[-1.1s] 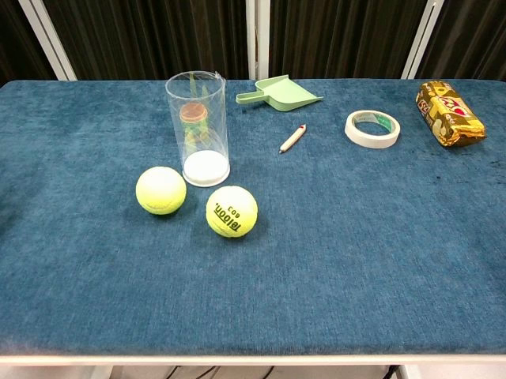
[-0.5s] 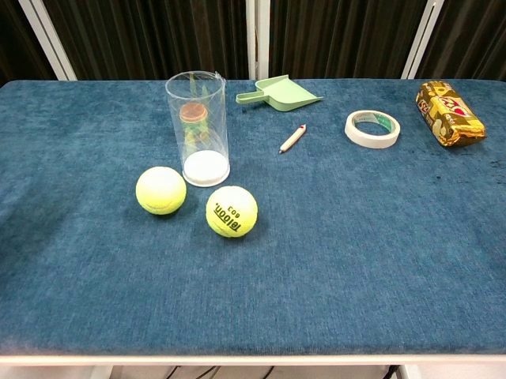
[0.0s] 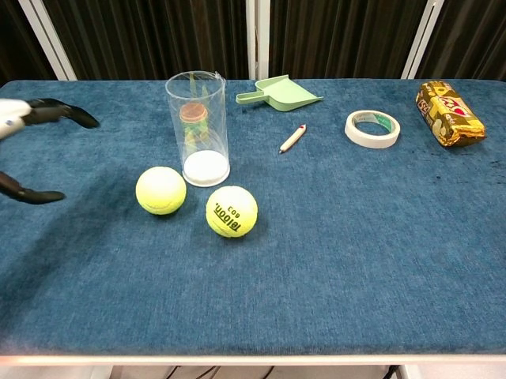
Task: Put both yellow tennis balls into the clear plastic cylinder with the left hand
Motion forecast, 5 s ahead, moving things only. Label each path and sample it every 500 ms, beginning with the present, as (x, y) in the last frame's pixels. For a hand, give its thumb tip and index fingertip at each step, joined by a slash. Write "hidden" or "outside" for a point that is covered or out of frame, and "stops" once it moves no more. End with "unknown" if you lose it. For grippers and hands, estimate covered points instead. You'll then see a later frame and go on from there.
plain yellow tennis ball: (161, 190) (161, 190) (161, 192) (160, 189) (150, 147) (139, 51) (180, 47) (198, 105) (201, 155) stops
left robot hand: (63, 196)/(98, 125) (117, 211)/(148, 146) (145, 217)/(172, 163) (161, 213)/(181, 172) (153, 172)/(171, 127) (146, 81)/(161, 25) (186, 75)/(200, 22) (198, 78)/(213, 19) (204, 102)/(230, 36) (217, 172)/(257, 111) (218, 223)/(256, 172)

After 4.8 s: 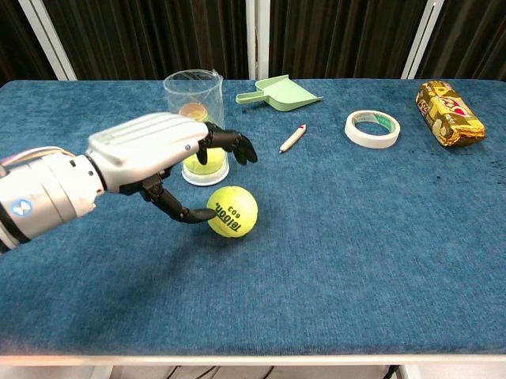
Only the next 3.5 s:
yellow Teloon tennis ball: (232, 212) (232, 212) (231, 207) (221, 96) (184, 43) (180, 65) (197, 121) (195, 120)
left robot hand: (215, 213)/(255, 160) (222, 238)/(258, 189) (228, 230)/(253, 189) (221, 123)/(244, 70) (187, 68)/(204, 17) (180, 87)/(205, 14) (176, 74)/(195, 10) outside

